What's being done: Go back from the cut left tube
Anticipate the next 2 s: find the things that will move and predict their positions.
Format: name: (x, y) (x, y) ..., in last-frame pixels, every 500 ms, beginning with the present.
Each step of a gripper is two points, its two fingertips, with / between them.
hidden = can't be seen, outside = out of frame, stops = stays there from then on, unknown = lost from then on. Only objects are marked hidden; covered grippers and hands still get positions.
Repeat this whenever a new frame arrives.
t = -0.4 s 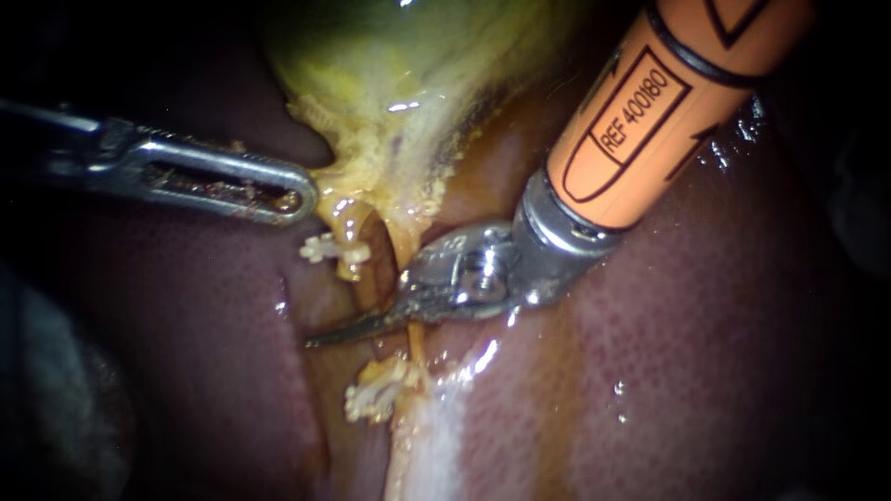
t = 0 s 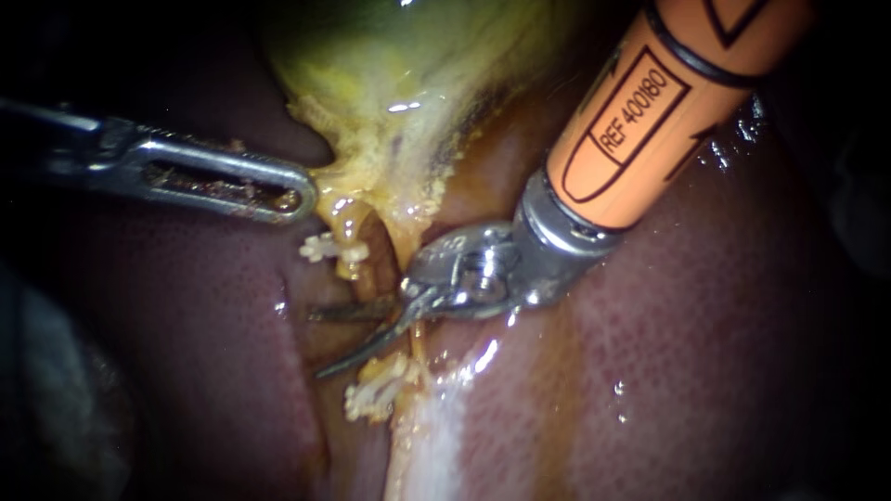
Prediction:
right gripper: (306, 313)/(316, 376) (308, 327)/(320, 392) (409, 283)/(414, 367) (477, 259)/(480, 345) (545, 236)/(546, 323)

